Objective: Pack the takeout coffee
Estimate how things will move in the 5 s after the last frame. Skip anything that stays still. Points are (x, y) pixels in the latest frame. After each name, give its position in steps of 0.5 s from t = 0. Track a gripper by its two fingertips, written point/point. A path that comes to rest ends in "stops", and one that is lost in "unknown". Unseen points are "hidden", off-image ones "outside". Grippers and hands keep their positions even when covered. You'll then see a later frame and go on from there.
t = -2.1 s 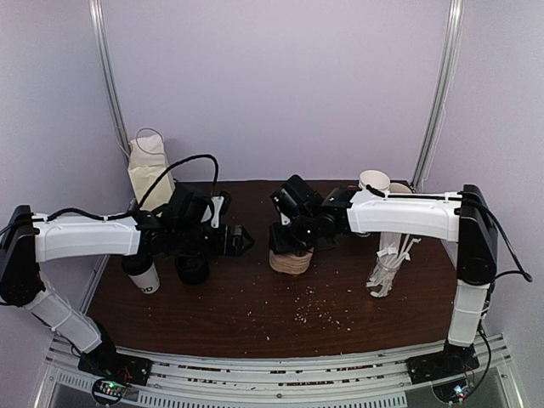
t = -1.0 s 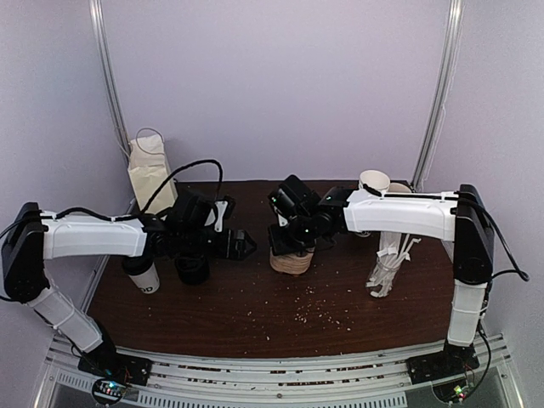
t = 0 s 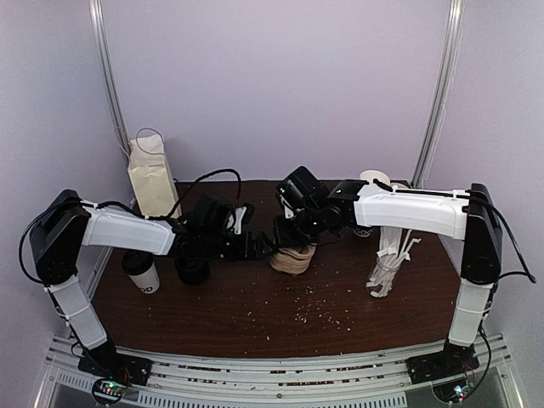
robot's left gripper: (255, 253)/(276, 250) (253, 256)/(272, 248) (256, 251)/(273, 240) (259, 252)/(272, 243) (260, 252)/(272, 243) (259, 250)/(270, 243) (254, 244)/(269, 234) (255, 246)/(270, 236) stops

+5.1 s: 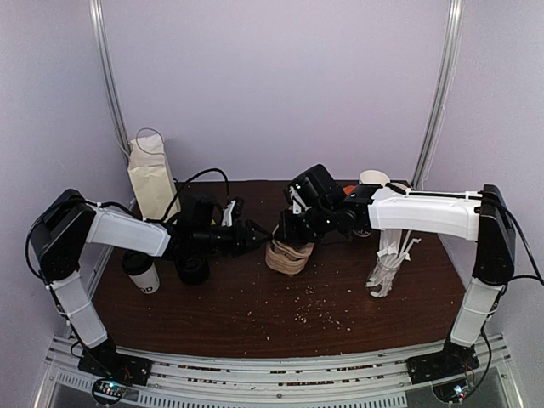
brown pulp cup carrier: (301, 227) (302, 228) (304, 227) (306, 224) (310, 216) (301, 226) (288, 244) (298, 299) (304, 307) stops
robot's left gripper: (259, 245)/(271, 238) (262, 247)/(272, 241) (263, 249)/(273, 244) (263, 251)/(273, 247) (263, 250)/(273, 246) (255, 252)/(275, 246) (227, 217)/(250, 210) (194, 228)/(222, 223) (189, 228)/(217, 223) (185, 235)/(214, 231) (162, 225)/(193, 220)
robot's right gripper: (276, 237)/(276, 237) (277, 239)/(277, 239) (279, 240)/(279, 240) (281, 234)/(281, 234) (286, 216)/(286, 216) (300, 217)/(300, 217) (284, 268)/(284, 268) (306, 329)/(306, 329) (301, 335)/(312, 309) (290, 295)/(315, 292) (289, 304)/(315, 302)

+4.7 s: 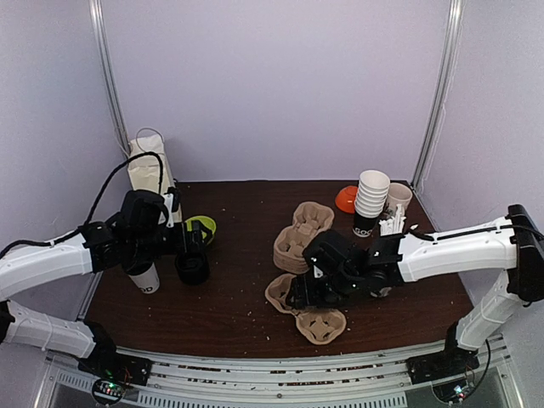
cream paper bag with handles: (156, 187) (156, 187) (156, 187) (156, 187) (156, 187) (146, 176) (132, 142) (184, 144) (218, 197) (213, 184) (210, 198)
robot's left gripper: (181, 236)/(211, 234) (132, 191)/(162, 178) (104, 169)/(132, 153) (115, 175)/(136, 163) (126, 171)/(134, 167) (129, 164)/(129, 164) (109, 120)/(109, 120) (131, 122)/(131, 122) (160, 176)/(160, 176) (153, 177)/(153, 177) (147, 182)/(147, 182)
robot's right gripper: (287, 301)/(313, 302) (285, 293)/(311, 290) (289, 281)/(315, 274) (294, 269)/(319, 262) (299, 269)/(324, 262) (303, 261)/(329, 255) (308, 253)/(333, 247) (319, 239)/(342, 228) (324, 295)/(346, 286) (302, 314)/(327, 307) (293, 309)/(319, 310)

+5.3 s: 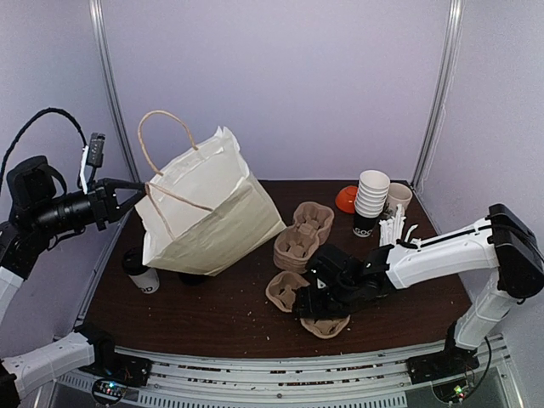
cream paper bag with handles: (209, 205) (209, 213) (210, 217) (211, 220) (215, 226) (221, 226) (230, 221) (246, 226) (272, 260) (278, 275) (279, 280)
brown pulp cup carrier: (308, 304) (307, 304) (306, 301) (305, 299) (316, 299) (333, 284) (354, 244) (364, 203) (356, 181) (327, 191) (304, 200)
robot's left gripper: (149, 188)/(149, 188) (154, 197)/(154, 198) (159, 204)/(159, 204) (158, 208)/(158, 208) (161, 211)/(161, 211) (169, 217)/(169, 217) (168, 196)/(168, 196) (182, 202)/(182, 202) (220, 231)/(220, 231) (229, 240)/(229, 240) (234, 244)/(234, 244)
robot's right gripper: (294, 311)/(320, 312) (292, 304)/(320, 301) (292, 297)/(319, 304) (295, 298)/(314, 303) (308, 299)/(324, 301) (331, 281)/(343, 281) (358, 245)/(368, 245) (374, 201)/(382, 201) (368, 175)/(377, 175) (333, 186)/(343, 185) (305, 205)/(316, 201)

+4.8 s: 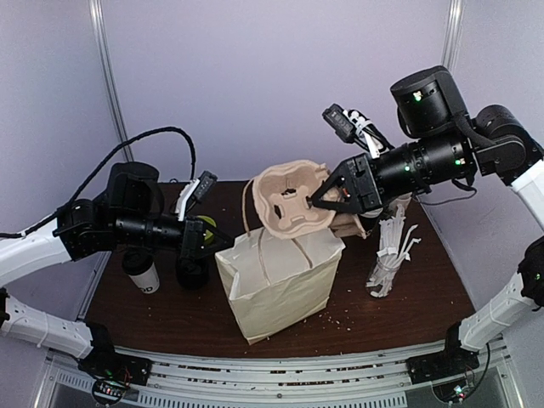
brown pulp cup carrier: (304, 201) (303, 197) (305, 197) (310, 205) (316, 214) (310, 229) (300, 239) (289, 249) (282, 266) (282, 283) (283, 293)
robot's right gripper: (314, 200)/(324, 197) (306, 195)/(318, 192) (310, 198)/(324, 193) (321, 177)/(337, 173) (328, 205)/(341, 196) (314, 227)/(327, 217) (298, 237)/(311, 225) (285, 244)/(298, 232) (274, 259)/(287, 247) (280, 275)/(293, 265) (277, 273)/(293, 265)

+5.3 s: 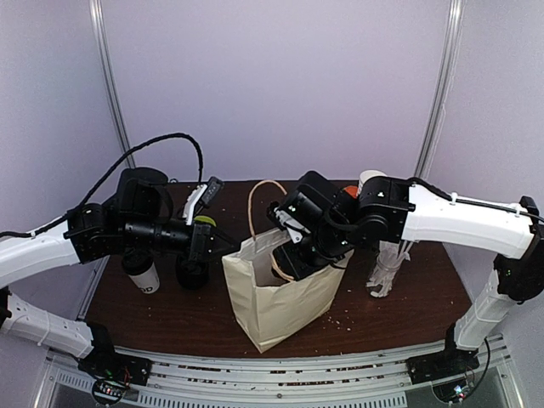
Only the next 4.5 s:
cream paper bag with handles: (284, 286) (284, 284) (284, 282) (284, 283) (284, 283) (285, 283) (286, 281) (287, 282) (283, 279) (277, 276)
brown pulp cup carrier: (284, 298) (284, 299) (284, 299) (284, 299) (284, 299) (284, 299) (285, 297) (286, 298) (279, 295) (269, 291)
robot's left gripper: (239, 247)/(239, 247) (241, 247)/(241, 248) (238, 246)/(247, 254) (244, 204)/(261, 222) (264, 232)/(279, 252) (274, 235)/(275, 236) (274, 234)/(274, 234) (263, 236)/(264, 236) (264, 228)/(264, 228) (258, 231)/(258, 232)
robot's right gripper: (274, 272)/(293, 263) (274, 264)/(303, 250) (299, 267)/(320, 252) (302, 275)/(319, 261) (305, 279)/(320, 265) (308, 286)/(323, 270) (317, 254)/(336, 238) (316, 244)/(339, 228) (314, 230)/(342, 217) (316, 227)/(341, 217)

